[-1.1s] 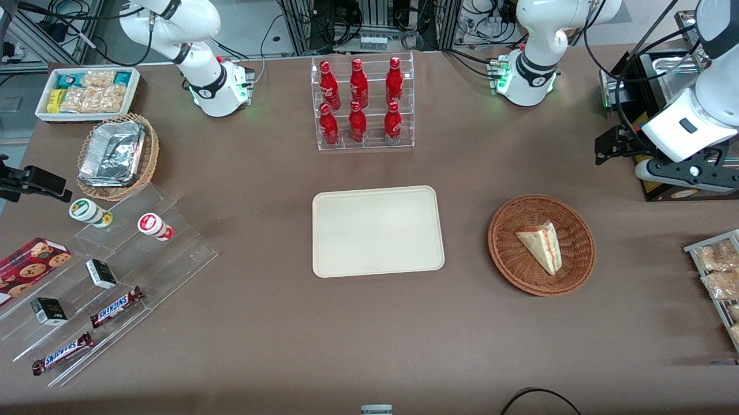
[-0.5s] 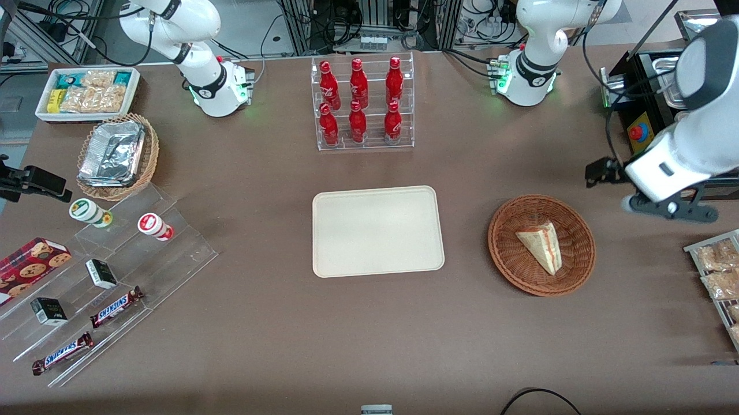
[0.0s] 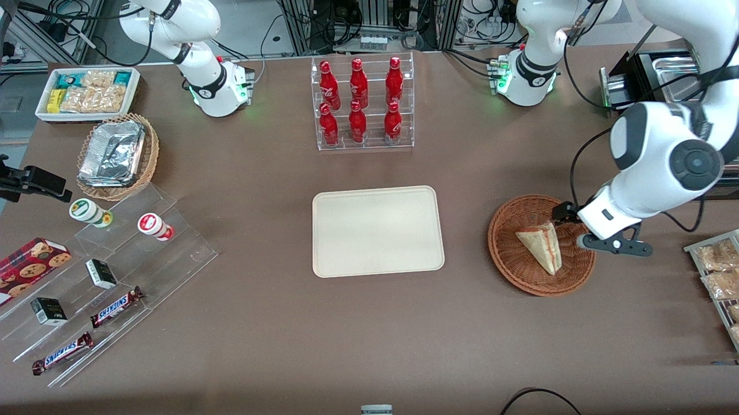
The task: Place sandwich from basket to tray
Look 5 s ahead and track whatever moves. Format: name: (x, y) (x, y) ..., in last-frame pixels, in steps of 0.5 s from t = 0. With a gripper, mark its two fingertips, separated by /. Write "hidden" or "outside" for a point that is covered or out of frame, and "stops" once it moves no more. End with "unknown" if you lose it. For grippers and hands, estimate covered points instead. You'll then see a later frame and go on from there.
triangular sandwich: (542, 247) (542, 247) (542, 247) (544, 247) (544, 249) (510, 249) (438, 242) (403, 238) (394, 234) stops
gripper: (559, 222)/(597, 228) (545, 241)/(575, 230) (543, 242)/(566, 223) (535, 240)/(554, 223) (551, 239)/(558, 233) (510, 242)/(515, 240) (432, 231)/(437, 230) (387, 217)/(392, 216) (385, 218)/(390, 217) (374, 226)/(394, 218) (382, 227)/(416, 214)

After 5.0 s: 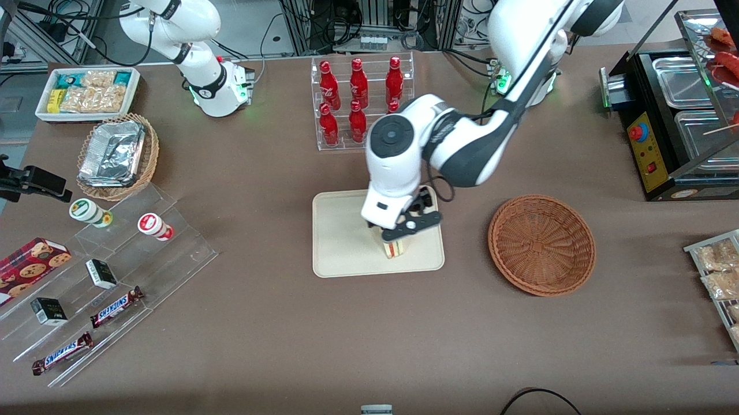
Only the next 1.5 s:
gripper: (382, 227)/(416, 214) (453, 252)/(489, 238) (512, 237)/(552, 233) (567, 187)/(612, 192)

